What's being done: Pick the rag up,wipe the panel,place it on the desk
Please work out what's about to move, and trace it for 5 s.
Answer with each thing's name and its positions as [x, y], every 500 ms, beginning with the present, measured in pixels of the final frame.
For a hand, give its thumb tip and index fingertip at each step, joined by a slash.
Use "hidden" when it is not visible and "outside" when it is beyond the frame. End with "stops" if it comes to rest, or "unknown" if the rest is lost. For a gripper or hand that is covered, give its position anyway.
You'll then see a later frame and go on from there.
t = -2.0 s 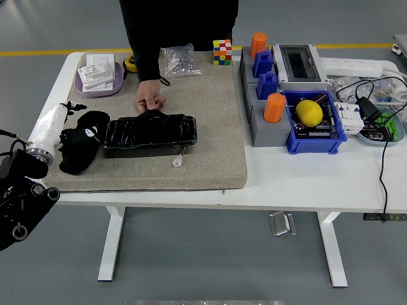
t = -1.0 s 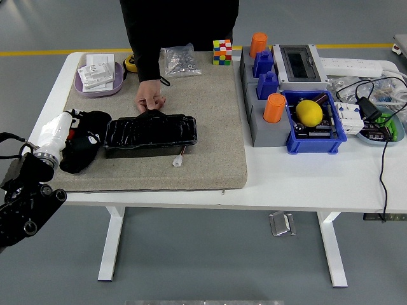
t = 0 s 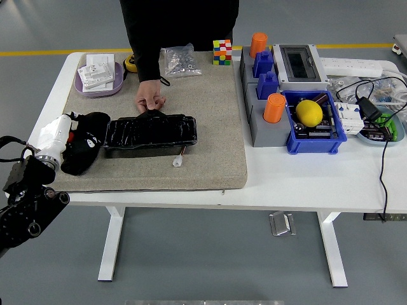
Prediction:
black rag with red patch: [84, 143] [83, 144] [83, 144] [82, 144] [77, 138] [81, 125] [93, 128] [109, 132] [127, 133] [144, 135] [164, 139]
white and black robot hand: [98, 144]/[85, 121] [97, 145]/[83, 123] [97, 144]/[83, 123] [96, 141]/[83, 122] [90, 133]/[78, 115] [94, 120]/[82, 102] [107, 122]/[95, 103] [121, 127]/[112, 107] [139, 128]/[131, 108] [157, 130]/[150, 109] [178, 137]/[173, 114]

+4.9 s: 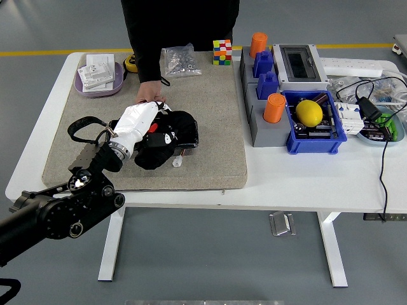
black rag with red patch: [162, 139] [170, 142] [165, 141] [145, 137] [123, 132] [109, 131] [100, 131] [116, 130] [138, 132] [157, 137] [170, 143]
white and black robot hand: [176, 136]/[171, 113] [184, 140]/[181, 117] [179, 139]/[176, 116] [158, 134]/[151, 112] [136, 129]/[128, 107] [122, 128]/[113, 106] [113, 126]/[103, 106] [129, 126]/[119, 105] [151, 130]/[144, 108] [171, 135]/[166, 113] [184, 142]/[182, 120]

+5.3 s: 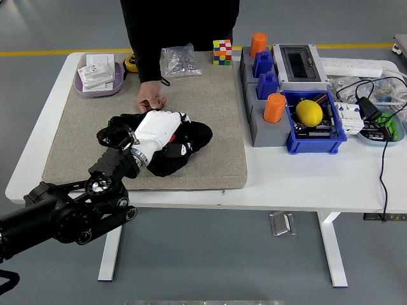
black rag with red patch: [177, 146] [170, 143] [153, 136] [134, 131] [116, 128] [104, 127] [110, 127] [133, 129] [156, 133] [175, 140] [178, 143]
white and black robot hand: [192, 147]/[191, 124] [184, 143]/[181, 120] [165, 135]/[160, 113] [146, 130]/[139, 108] [128, 126]/[121, 105] [116, 124]/[108, 104] [123, 124]/[115, 104] [146, 127]/[140, 106] [169, 132]/[166, 111] [188, 140]/[186, 118] [191, 144]/[190, 122]

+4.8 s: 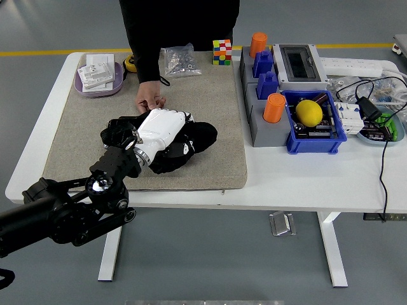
black rag with red patch: [181, 144] [172, 142] [149, 135] [128, 131] [109, 128] [91, 126] [75, 127] [72, 133] [73, 141] [73, 144] [74, 144]
white and black robot hand: [195, 145]/[194, 124] [184, 142]/[183, 120] [160, 134]/[157, 113] [139, 129]/[134, 108] [121, 126]/[114, 105] [103, 123]/[94, 103] [87, 123]/[76, 103] [84, 129]/[73, 109] [86, 137]/[74, 117] [87, 139]/[76, 120] [88, 136]/[78, 118]

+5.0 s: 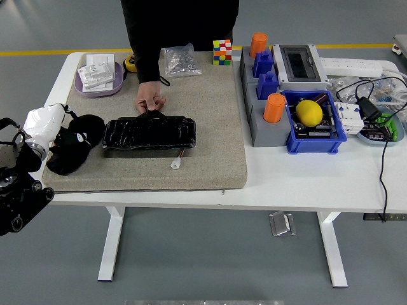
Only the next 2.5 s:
white and black robot hand: [88, 136]/[78, 118] [87, 129]/[77, 112] [80, 116]/[69, 101] [70, 88]/[58, 76] [66, 82]/[57, 74] [67, 79]/[60, 75]

